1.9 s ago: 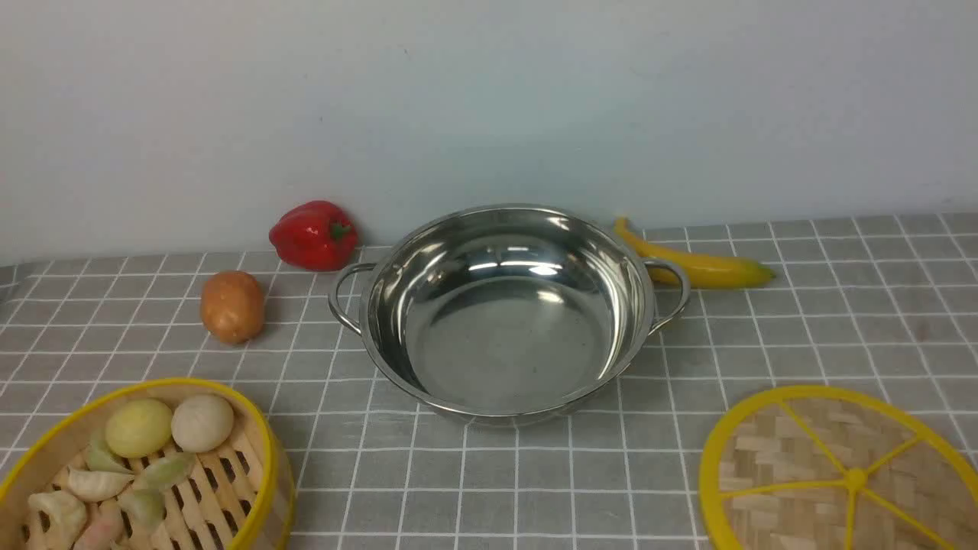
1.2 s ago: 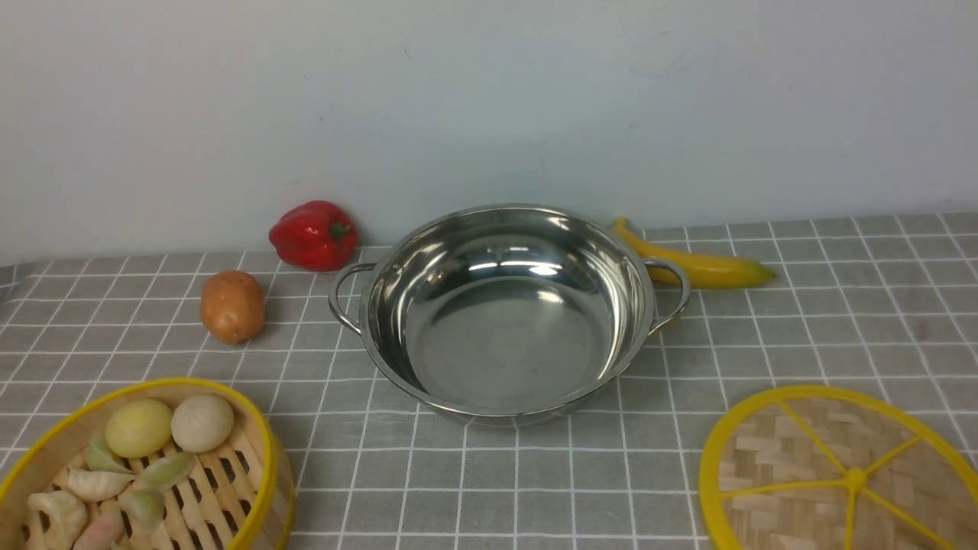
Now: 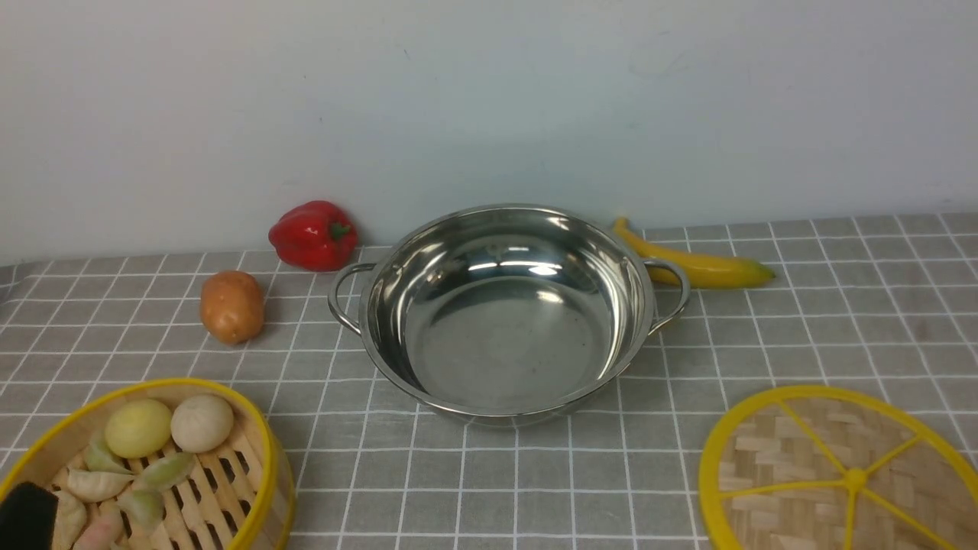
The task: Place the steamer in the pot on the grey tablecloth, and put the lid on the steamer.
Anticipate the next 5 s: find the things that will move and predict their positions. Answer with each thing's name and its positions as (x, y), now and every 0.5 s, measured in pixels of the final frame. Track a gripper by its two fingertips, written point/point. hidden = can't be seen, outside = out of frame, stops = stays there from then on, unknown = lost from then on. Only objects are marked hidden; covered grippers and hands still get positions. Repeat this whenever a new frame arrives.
bamboo steamer basket with dumplings: (138, 498) (138, 498) (138, 498) (138, 498) (138, 498) (138, 498) (136, 497) (132, 495) (130, 469) (160, 371) (327, 272)
robot's left gripper: outside/(35, 497) (11, 453)/(72, 450) outside outside outside outside outside outside (188, 544)/(190, 547) (225, 412)/(228, 416) (376, 283)/(378, 288)

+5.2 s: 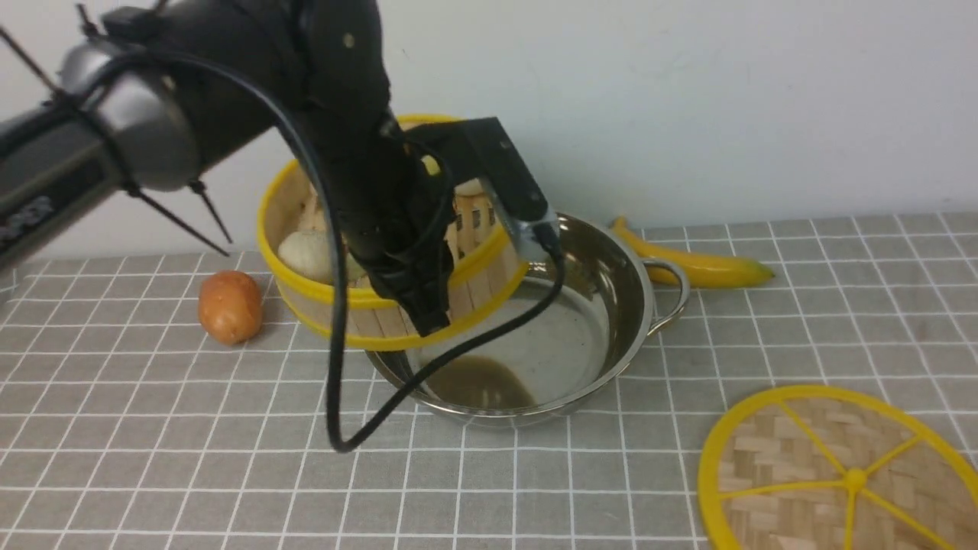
bamboo steamer basket with dumplings: (394, 232) (448, 267) (491, 286) (500, 305) (505, 308) (508, 316) stops
robot's left gripper: (429, 299)/(431, 304) (479, 340)/(480, 345) (510, 350)/(510, 354) (527, 368)/(528, 372) (531, 367)/(536, 387) (516, 267)/(541, 323) (514, 65)/(571, 113) (475, 82)/(537, 127) (62, 293)/(157, 308) outside outside

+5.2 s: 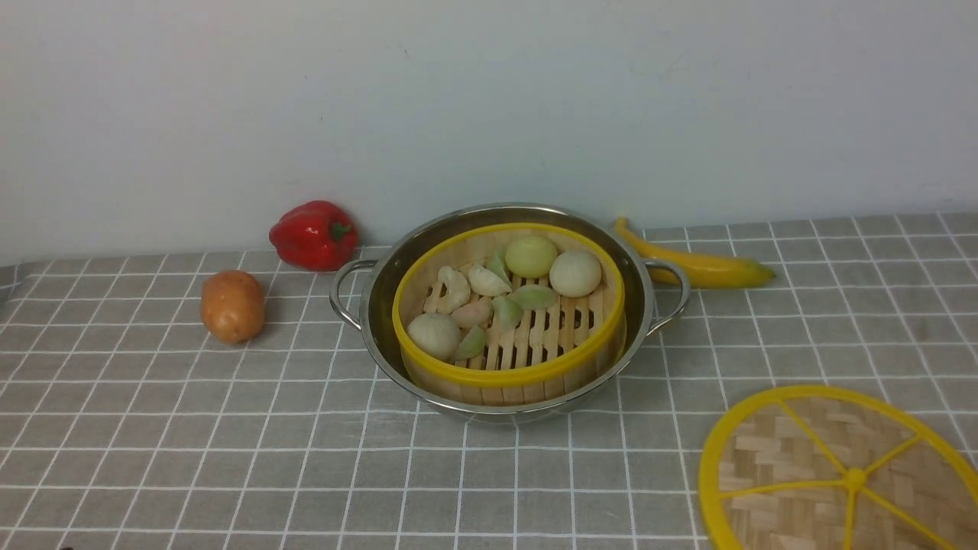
woven lid with yellow rim: (853, 492) (853, 492) (853, 492) (853, 492) (853, 492) (853, 492) (853, 492) (853, 492) (853, 492) (853, 492) (854, 462)
robot's right gripper: outside outside outside outside outside outside (886, 455)/(916, 443) (856, 489)/(884, 479) (844, 471)/(871, 461) (849, 487)/(877, 477) (854, 491)/(872, 486)

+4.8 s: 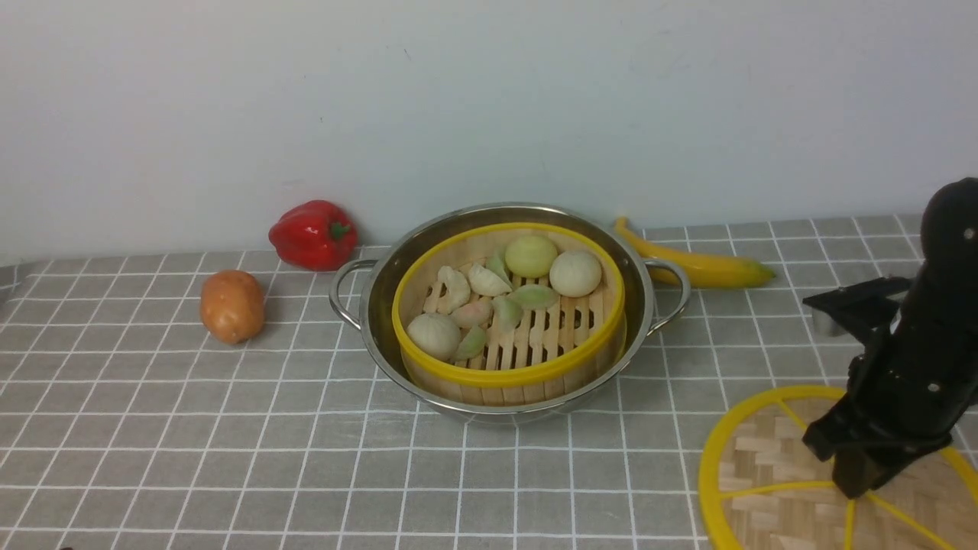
woven lid with yellow rim: (853, 492) (856, 427) (689, 200) (529, 233) (529, 256) (518, 253) (512, 275) (506, 279) stops
robot's right gripper: (851, 492)/(872, 485) (860, 415)/(879, 409) (700, 167)/(714, 156) (541, 219)/(550, 205) (540, 236)/(548, 222) (524, 232)/(531, 218) (510, 244)/(517, 230) (506, 246)/(511, 232) (500, 263)/(504, 248) (502, 258)/(505, 243) (501, 239)/(505, 224)

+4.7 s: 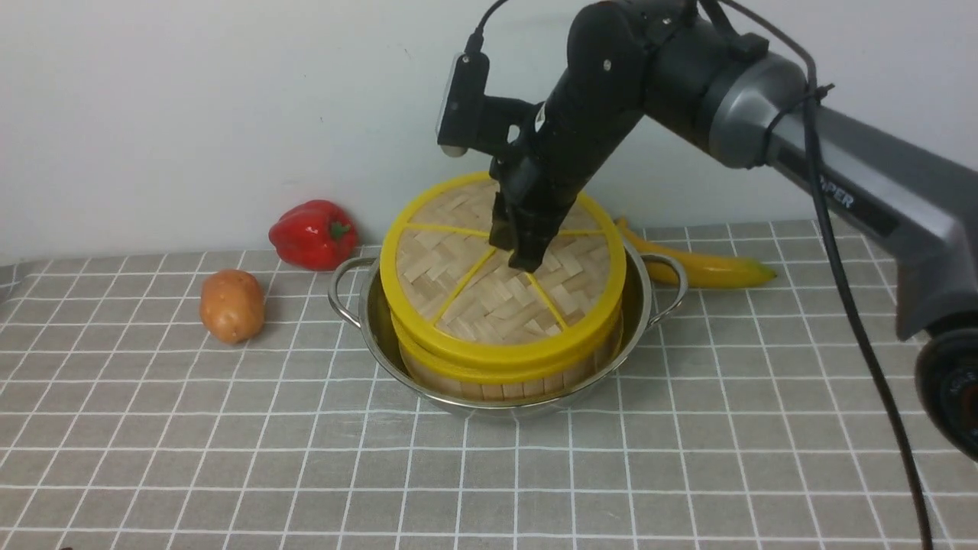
robot's right gripper: (501, 240)/(505, 225) (501, 246)/(505, 232) (498, 253)/(502, 238) (496, 252)/(501, 235) (532, 148)/(543, 121) outside (679, 6)/(681, 5) outside outside outside outside

